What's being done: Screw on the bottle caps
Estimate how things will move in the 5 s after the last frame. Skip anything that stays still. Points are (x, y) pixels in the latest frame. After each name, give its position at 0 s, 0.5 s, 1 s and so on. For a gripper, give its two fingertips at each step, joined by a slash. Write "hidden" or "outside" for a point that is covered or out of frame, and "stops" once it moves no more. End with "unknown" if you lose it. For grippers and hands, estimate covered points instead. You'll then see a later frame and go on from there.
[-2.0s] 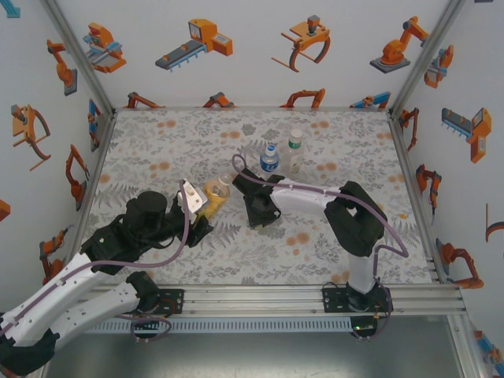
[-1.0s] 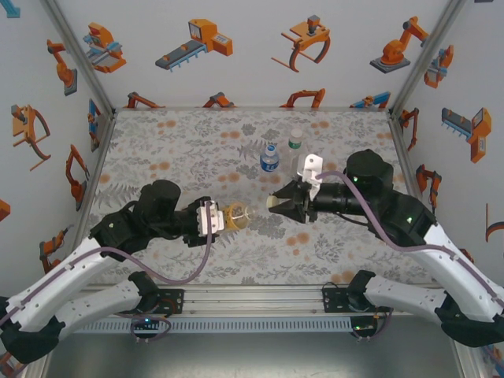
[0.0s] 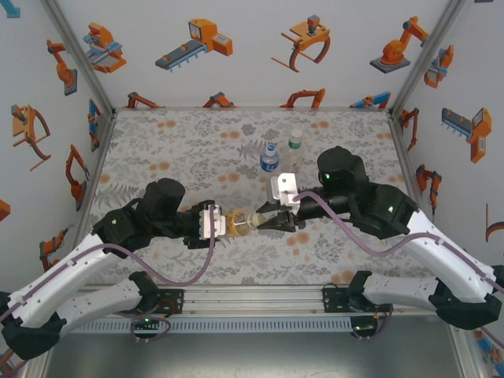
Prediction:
yellow-label bottle: (232, 224) (234, 229) (236, 232) (237, 231) (238, 224) (239, 217) stops
pale yellow bottle cap: (257, 220) (259, 225) (259, 228) (259, 225) (259, 217) (259, 209) (261, 209) (262, 216) (261, 219) (260, 219) (261, 215)
robot's left gripper: (228, 219)/(228, 238) (228, 223)/(227, 243) (232, 231)/(230, 250) (233, 233)/(231, 251) (231, 224)/(231, 243) (234, 215)/(235, 233) (239, 213)/(239, 232) (238, 219)/(237, 238) (238, 221)/(237, 240) (237, 222)/(236, 241) (235, 218)/(235, 237)
robot's right gripper: (253, 222)/(252, 209) (253, 230)/(250, 216) (255, 238)/(251, 224) (254, 236)/(251, 222) (253, 208)/(259, 201) (267, 193)/(274, 198) (264, 186)/(279, 176) (260, 233)/(256, 209) (255, 232)/(251, 215) (254, 229)/(252, 215) (253, 209)/(258, 198)

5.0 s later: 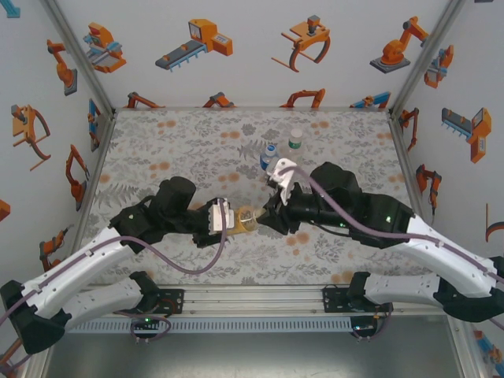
yellow-label bottle: (240, 220) (244, 210) (246, 208) (245, 218) (245, 221) (245, 220) (244, 211) (246, 204) (246, 211) (246, 216) (247, 218)
pale yellow bottle cap: (261, 215) (264, 202) (266, 200) (267, 212) (267, 215) (266, 215) (264, 204) (265, 196) (267, 203) (267, 209) (267, 211)
robot's left gripper: (235, 218)/(235, 237) (234, 205)/(237, 223) (237, 202)/(240, 220) (240, 219)/(239, 237) (240, 220)/(238, 238) (239, 220)/(238, 238) (236, 212)/(237, 230) (235, 204)/(238, 222) (239, 211)/(240, 228) (241, 217)/(240, 235) (241, 218)/(240, 236)
robot's right gripper: (253, 208)/(258, 198) (273, 183)/(278, 189) (277, 171)/(289, 172) (272, 209)/(272, 186) (266, 217)/(264, 200) (264, 214)/(263, 202) (264, 188)/(269, 184) (273, 178)/(278, 184) (268, 191)/(275, 178) (267, 215)/(265, 198) (265, 213)/(263, 199)

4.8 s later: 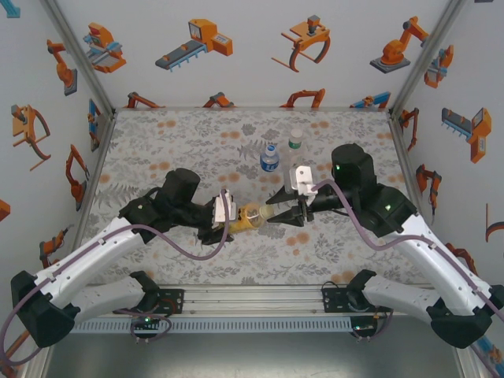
yellow-label bottle: (247, 218) (246, 217) (245, 209) (247, 204) (249, 212) (248, 215) (248, 216) (248, 213) (249, 204) (255, 201) (282, 182)
pale yellow bottle cap: (267, 211) (266, 209) (265, 200) (267, 195) (270, 203) (270, 207) (269, 208) (268, 204) (268, 196) (272, 191) (290, 166)
robot's left gripper: (241, 218)/(240, 236) (240, 219)/(239, 236) (239, 211)/(240, 227) (240, 205)/(243, 222) (245, 213)/(245, 230) (246, 217)/(245, 235) (246, 218)/(244, 236) (243, 214)/(243, 231) (240, 205)/(243, 222) (235, 189)/(244, 220) (221, 190)/(234, 220)
robot's right gripper: (265, 215)/(264, 199) (263, 209)/(263, 197) (271, 180)/(276, 183) (273, 172)/(281, 178) (271, 203)/(274, 184) (265, 211)/(264, 194) (266, 209)/(265, 197) (266, 191)/(270, 185) (274, 177)/(279, 183) (274, 175)/(281, 180) (291, 144)/(301, 144)

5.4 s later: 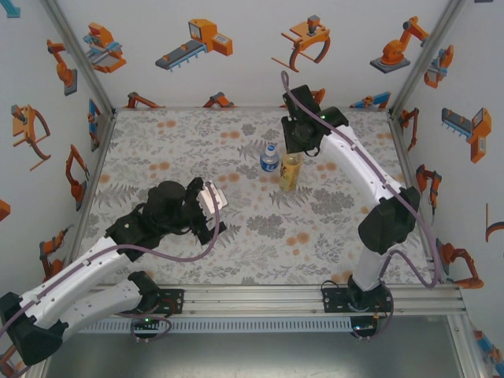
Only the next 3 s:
robot's left gripper: (218, 192)/(232, 221) (218, 193)/(232, 222) (218, 189)/(233, 216) (189, 168)/(213, 185) (154, 180)/(181, 183) (148, 175)/(175, 176) (150, 178)/(174, 178)
robot's right gripper: (288, 137)/(297, 136) (286, 136)/(295, 134) (285, 125)/(301, 123) (333, 137)/(365, 137) (345, 189)/(373, 192) (343, 175)/(369, 178) (340, 177)/(366, 180)

